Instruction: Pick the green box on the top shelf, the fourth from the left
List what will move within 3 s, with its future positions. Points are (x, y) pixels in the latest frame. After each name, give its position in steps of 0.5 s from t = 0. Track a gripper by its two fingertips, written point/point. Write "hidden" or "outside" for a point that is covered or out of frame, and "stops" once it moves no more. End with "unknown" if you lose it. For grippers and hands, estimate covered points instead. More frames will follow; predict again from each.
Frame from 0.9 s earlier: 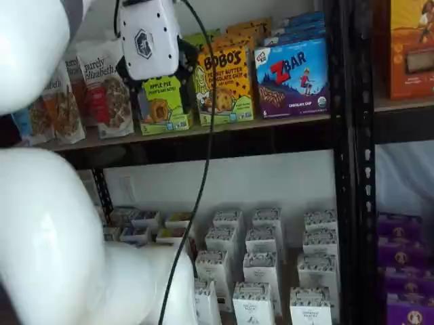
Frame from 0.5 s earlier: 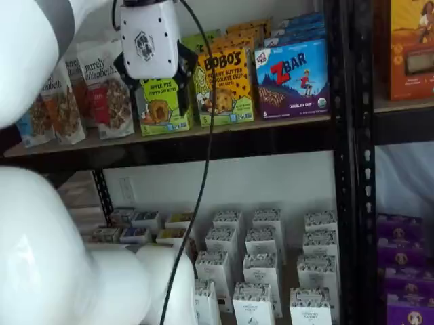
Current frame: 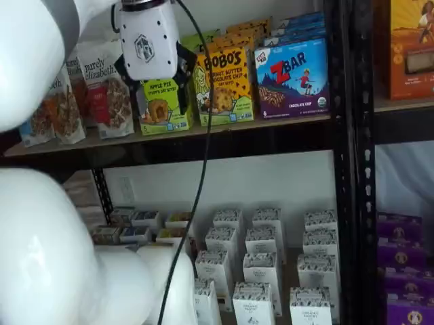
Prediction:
white gripper with black fingers: (136, 119)/(183, 114) (136, 115)/(181, 110) (135, 111)/(179, 106) (135, 107)/(177, 102) (138, 101)/(177, 97) (138, 95)/(176, 91) (137, 92)/(174, 88)

